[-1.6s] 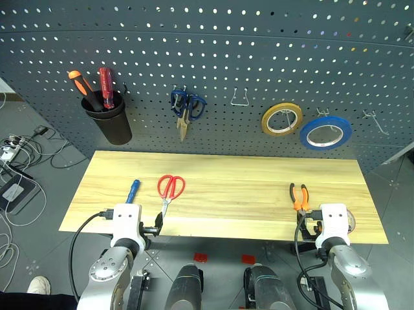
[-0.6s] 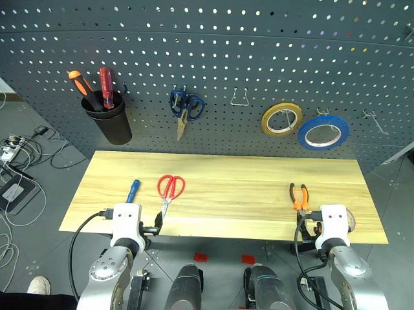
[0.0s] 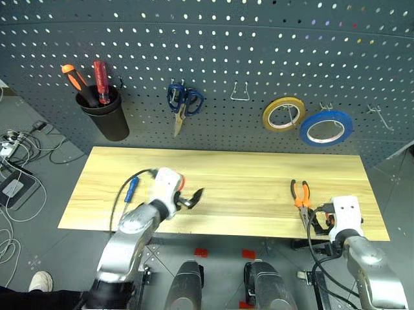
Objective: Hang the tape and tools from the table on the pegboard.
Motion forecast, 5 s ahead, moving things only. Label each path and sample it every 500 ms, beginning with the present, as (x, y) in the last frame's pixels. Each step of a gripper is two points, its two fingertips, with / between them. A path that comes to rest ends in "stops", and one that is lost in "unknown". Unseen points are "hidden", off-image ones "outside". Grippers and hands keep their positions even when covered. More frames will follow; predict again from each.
red tape roll: (340, 218) (340, 208) (341, 199) (342, 198) (353, 186) (361, 163) (362, 138) (358, 124) (349, 126) stops
orange-handled pliers: (302, 202) (301, 193) (300, 186) (300, 185) (300, 185) (298, 190) (295, 198) (293, 203) stops
red-handled scissors: (169, 192) (161, 188) (155, 184) (155, 182) (155, 183) (157, 189) (160, 198) (162, 204) stops
blue screwdriver: (128, 199) (119, 196) (112, 194) (111, 193) (112, 194) (115, 200) (119, 208) (122, 214) stops
left gripper: (166, 176)/(204, 188) (237, 173)/(254, 195) (293, 169)/(295, 200) (294, 163)/(296, 193) (295, 160)/(299, 191) (297, 152)/(306, 182) (302, 140)/(316, 169) (305, 132)/(323, 160) (304, 133)/(322, 160) (289, 148)/(304, 176) (243, 181)/(256, 204)
right gripper: (309, 209)/(350, 211) (314, 204)/(351, 204) (318, 199)/(350, 199) (324, 196)/(340, 196) (335, 187)/(342, 187) (340, 166)/(346, 165) (339, 141)/(345, 139) (334, 127)/(346, 127) (327, 135)/(360, 138) (318, 151)/(356, 154) (291, 186)/(331, 186)

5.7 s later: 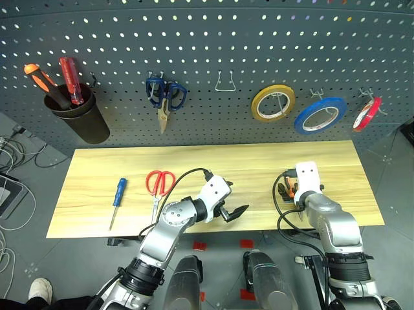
red tape roll: (367, 114) (376, 109) (379, 107) (381, 108) (375, 120) (373, 134) (374, 138) (374, 138) (377, 139) stops
orange-handled pliers: (295, 192) (299, 188) (299, 186) (291, 185) (268, 156) (258, 94) (262, 57) (259, 62) (256, 82) (260, 92) (261, 93)
red-handled scissors: (158, 192) (158, 187) (158, 186) (158, 185) (163, 190) (171, 195) (174, 196) (174, 196) (176, 195) stops
blue screwdriver: (117, 202) (116, 197) (116, 196) (116, 195) (122, 198) (131, 199) hidden (135, 199) hidden hidden (137, 197)
left gripper: (233, 183)/(249, 205) (231, 182)/(249, 203) (232, 181)/(250, 201) (232, 175)/(251, 195) (216, 161)/(239, 178) (200, 136)/(227, 149) (194, 111)/(226, 122) (195, 103)/(230, 112) (197, 104)/(231, 114) (196, 114)/(227, 125) (191, 139)/(224, 148)
right gripper: (279, 185)/(318, 183) (285, 182)/(318, 180) (290, 181)/(312, 179) (283, 179)/(298, 177) (257, 151)/(276, 146) (243, 93)/(269, 84) (246, 57)/(276, 47) (243, 61)/(273, 54) (238, 69)/(270, 64) (246, 86)/(279, 83) (249, 118)/(281, 110)

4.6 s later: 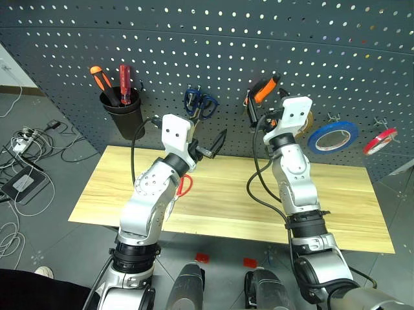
red tape roll: (380, 141) (379, 141) (380, 134) (395, 121) (406, 113) (413, 108) (413, 108) (413, 110) (409, 115) (393, 124) (383, 131)
orange-handled pliers: (261, 93) (261, 94) (258, 86) (265, 64) (269, 47) (272, 37) (271, 35) (274, 35) (273, 46) (264, 67) (259, 81)
red-handled scissors: (177, 194) (177, 194) (173, 191) (168, 181) (165, 174) (163, 170) (164, 168) (166, 169) (179, 171) (183, 162) (173, 131)
blue screwdriver: hidden (137, 197) (132, 195) (126, 186) (122, 180) (119, 177) (117, 177) (118, 177) (121, 179) (126, 187) hidden
left gripper: (196, 117)/(226, 129) (190, 144)/(224, 153) (163, 182)/(201, 187) (142, 198)/(180, 200) (135, 191)/(174, 192) (144, 182)/(169, 183) (156, 179)/(164, 180) (160, 179)/(165, 180) (172, 180)/(177, 182) (173, 173)/(179, 174) (164, 142)/(170, 144)
right gripper: (249, 92)/(281, 88) (250, 125)/(280, 115) (231, 178)/(251, 156) (229, 200)/(244, 175) (227, 199)/(243, 175) (225, 195)/(243, 172) (226, 191)/(244, 169) (227, 183)/(246, 162) (239, 168)/(259, 151) (247, 158)/(270, 142) (252, 143)/(278, 129)

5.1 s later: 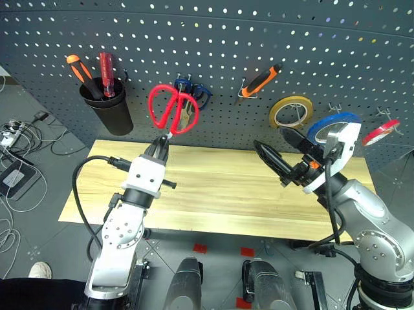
red tape roll: (381, 132) (379, 133) (376, 132) (375, 130) (384, 123) (398, 110) (406, 106) (407, 105) (408, 105) (399, 111) (387, 121)
orange-handled pliers: (258, 83) (257, 85) (254, 85) (253, 83) (256, 71) (262, 47) (264, 36) (263, 34) (264, 34) (260, 48) (257, 66)
red-handled scissors: (171, 123) (180, 126) (184, 125) (182, 108) (179, 98) (170, 78) (166, 71) (163, 68) (163, 68) (168, 78) (177, 92)
blue screwdriver: hidden (129, 196) (128, 197) (127, 198) hidden (117, 183) (113, 180) (120, 181) (121, 179) (153, 167) (131, 86)
left gripper: (162, 135)/(168, 136) (171, 138)/(176, 140) (173, 140)/(181, 143) (149, 153)/(181, 164) (118, 170)/(158, 174) (99, 174)/(140, 176) (102, 168)/(134, 169) (118, 169)/(129, 170) (118, 167)/(127, 168) (151, 157)/(160, 159) (126, 74)/(139, 77)
right gripper: (254, 140)/(279, 127) (253, 140)/(279, 127) (253, 141)/(277, 127) (247, 149)/(272, 135) (229, 170)/(250, 151) (222, 174)/(243, 156) (224, 172)/(245, 154) (225, 170)/(247, 154) (226, 170)/(247, 152) (241, 157)/(262, 143) (250, 119)/(273, 110)

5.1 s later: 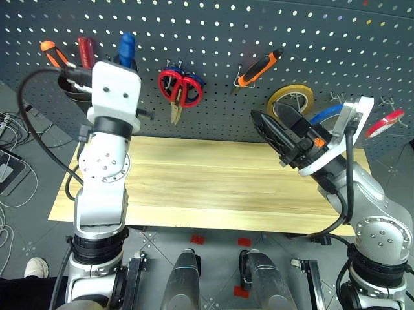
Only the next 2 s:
red tape roll: (385, 123) (378, 129) stops
orange-handled pliers: (257, 70) (255, 80) stops
red-handled scissors: (179, 96) (182, 103) stops
blue screwdriver: (124, 67) (94, 25) (94, 34) hidden hidden
left gripper: (118, 54)/(132, 57) (88, 12)/(103, 14) (84, 35)/(101, 36) (73, 56)/(103, 57) (82, 58)/(136, 60)
right gripper: (251, 110)/(275, 102) (251, 86)/(275, 80) (249, 89)/(273, 81) (251, 90)/(276, 84) (257, 94)/(284, 87)

